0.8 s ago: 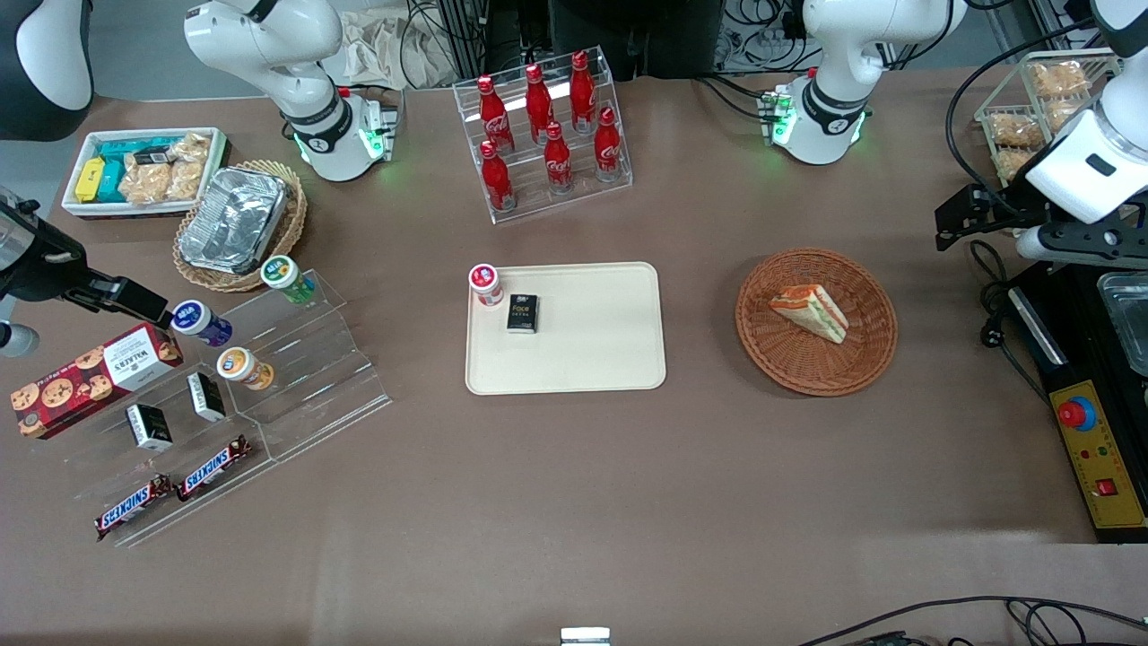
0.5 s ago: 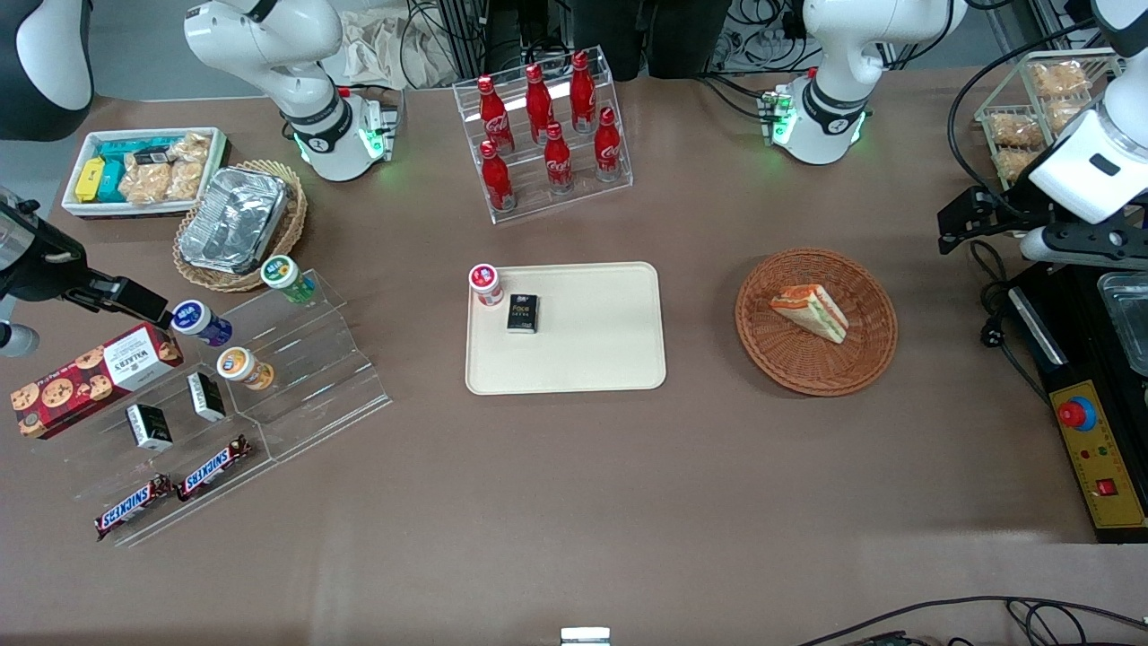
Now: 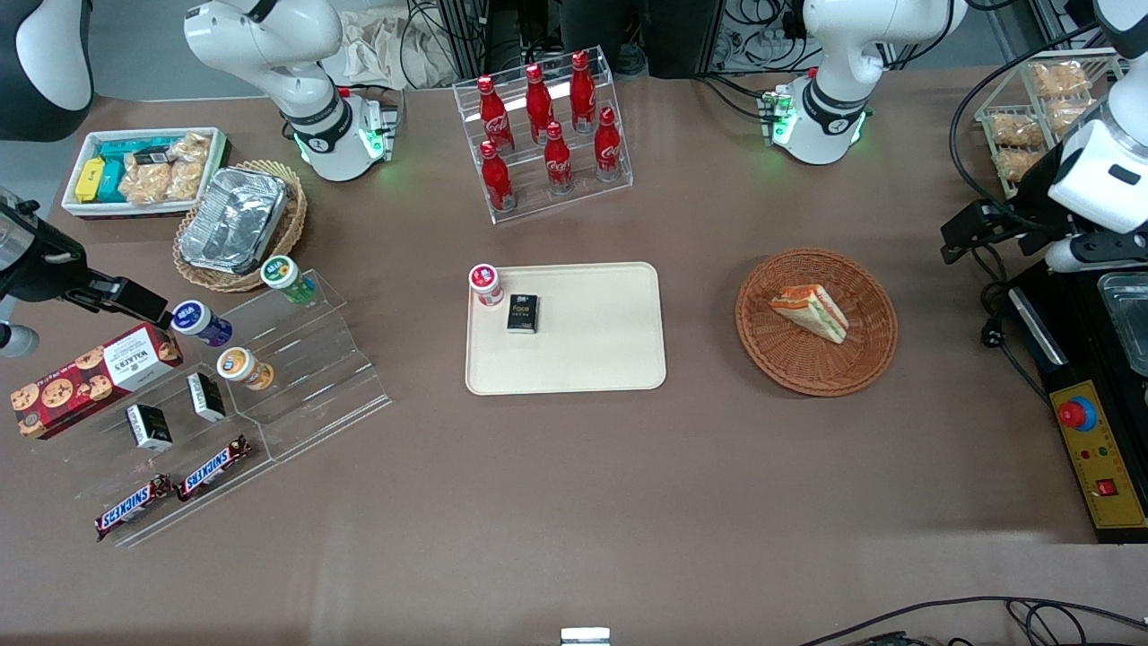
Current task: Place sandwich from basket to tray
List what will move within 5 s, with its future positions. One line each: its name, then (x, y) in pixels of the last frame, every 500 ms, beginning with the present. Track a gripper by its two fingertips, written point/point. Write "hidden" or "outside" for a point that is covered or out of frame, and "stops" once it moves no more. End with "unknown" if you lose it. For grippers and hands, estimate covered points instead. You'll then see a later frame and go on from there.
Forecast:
wrapped triangular sandwich: (813, 312) (813, 312) (813, 312) (813, 312) (813, 312) (813, 312) (813, 312) (839, 298) (848, 282) (769, 271) (701, 276)
gripper: (945, 257)/(1016, 250) (904, 275)/(955, 239) (872, 285)/(906, 236) (834, 304)/(858, 261) (814, 311)/(835, 272) (806, 321)/(825, 285) (806, 320)/(815, 304) (829, 313)/(834, 304) (859, 275)/(868, 266) (757, 255)/(769, 251) (679, 250)/(692, 248)

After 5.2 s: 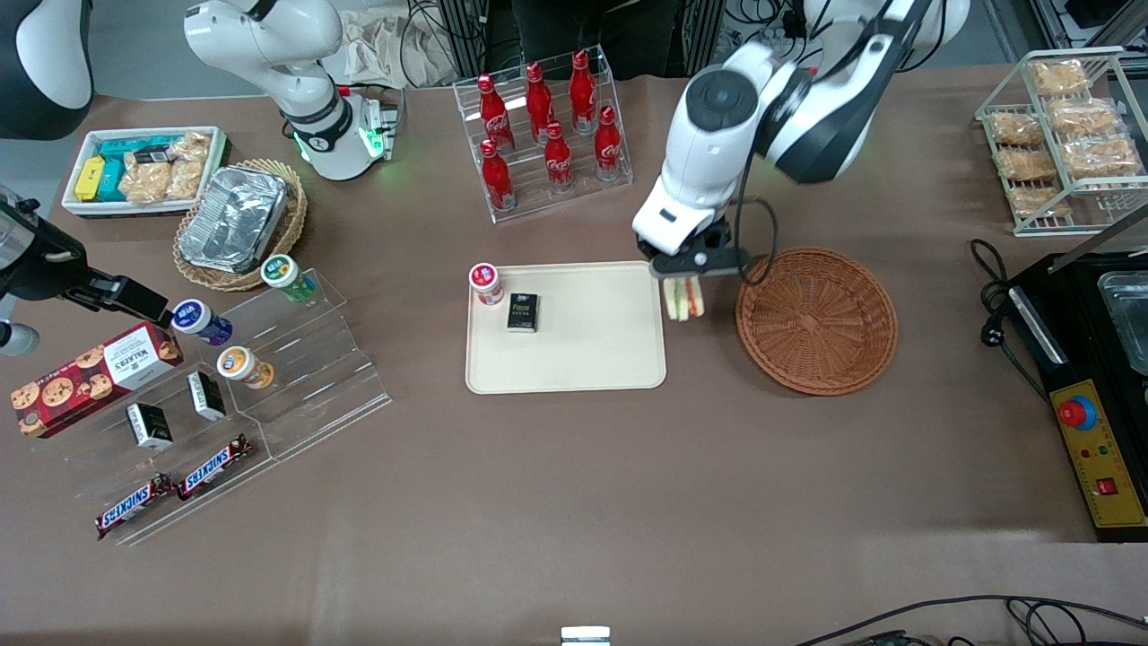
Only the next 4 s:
wrapped triangular sandwich: (682, 282) (655, 306) (643, 319) stops
gripper: (668, 266)/(680, 265) (645, 297)/(656, 297) (631, 305)/(641, 306) (632, 313)/(650, 314) (622, 319)/(671, 321) (736, 306)/(800, 300) (831, 287)/(901, 282) (945, 241)/(1014, 243) (947, 245)/(1021, 249)

